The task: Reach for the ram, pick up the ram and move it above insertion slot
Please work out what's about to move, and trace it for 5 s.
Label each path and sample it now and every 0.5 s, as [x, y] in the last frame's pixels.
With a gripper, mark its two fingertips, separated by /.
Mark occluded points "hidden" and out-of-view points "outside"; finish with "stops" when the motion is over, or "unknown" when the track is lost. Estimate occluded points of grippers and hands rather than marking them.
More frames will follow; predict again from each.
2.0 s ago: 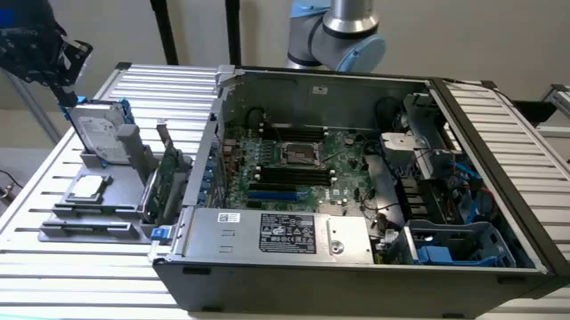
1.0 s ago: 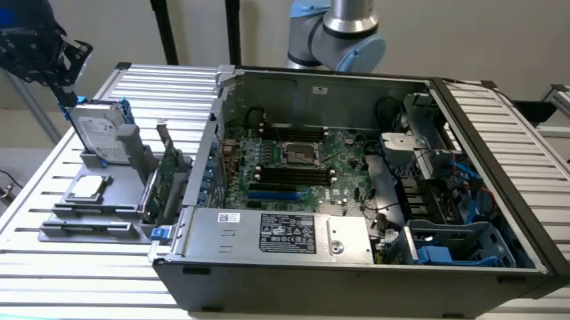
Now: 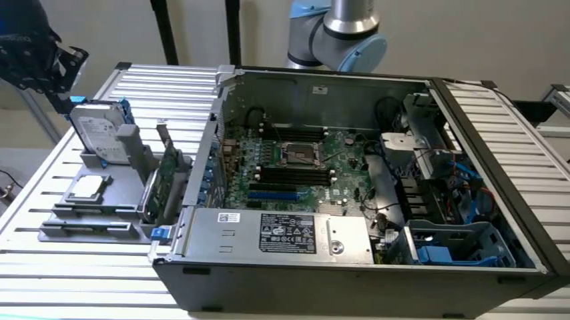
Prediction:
gripper: [68, 108]/[68, 108] [63, 120]/[62, 120] [57, 132]/[57, 132] [52, 146]/[52, 146] [49, 158]/[49, 158] [50, 160]/[49, 160] [50, 161]/[50, 161] [50, 162]/[50, 162] stops

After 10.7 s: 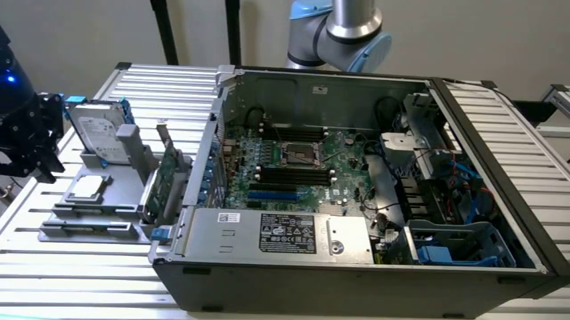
gripper: [56, 174]/[52, 179] [61, 169]/[49, 185] [65, 172]/[50, 190] [68, 176]/[54, 195] [70, 180]/[57, 199] [73, 184]/[60, 203] [76, 188]/[63, 206] [78, 192]/[66, 210] [81, 195]/[69, 214] [83, 199]/[71, 217] [85, 202]/[74, 221]

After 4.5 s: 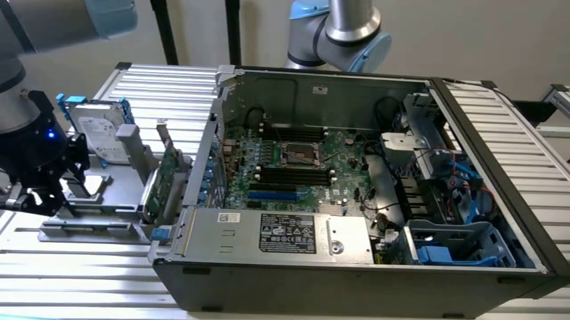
gripper: [83, 199]/[71, 217] [85, 202]/[74, 221] [87, 206]/[76, 224] [90, 209]/[79, 227] [91, 212]/[81, 230] [93, 214]/[83, 232] [94, 216]/[84, 234] [94, 218]/[85, 235] [94, 219]/[85, 237] [95, 221]/[86, 238] [92, 226]/[89, 233]

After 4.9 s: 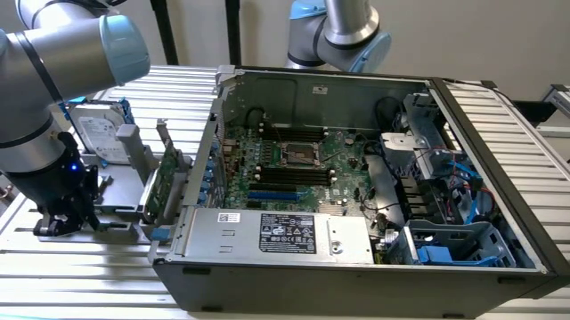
green RAM stick: [87, 228] [87, 228] [87, 228] [87, 228] [87, 228] [87, 228] [87, 227] [86, 226] [84, 223] [81, 219] [77, 212]
gripper: [92, 226]/[89, 233] [91, 229]/[90, 231] [91, 229]/[90, 231] [91, 229]/[90, 231] [91, 229]/[90, 231] [91, 229]/[90, 231] [91, 229]/[90, 231] [90, 228]/[90, 229] [88, 225]/[88, 227] [86, 221]/[85, 223] [82, 216]/[81, 218]

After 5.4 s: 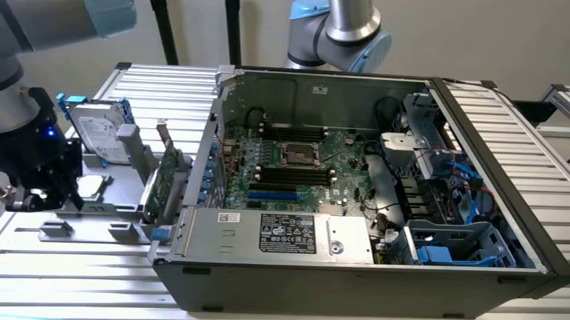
green RAM stick: [73, 207] [69, 199] [68, 190] [69, 180] [75, 170] [81, 160] [88, 152] [95, 147] [100, 145] [108, 142] [113, 140]
gripper: [77, 209]/[76, 211] [73, 200]/[72, 202] [72, 191]/[71, 193] [76, 180]/[75, 182] [82, 168]/[81, 170] [90, 159]/[89, 161] [100, 150]/[99, 152] [109, 145]/[108, 147] [115, 142]/[114, 144] [124, 140]/[123, 142] [133, 138]/[132, 140]

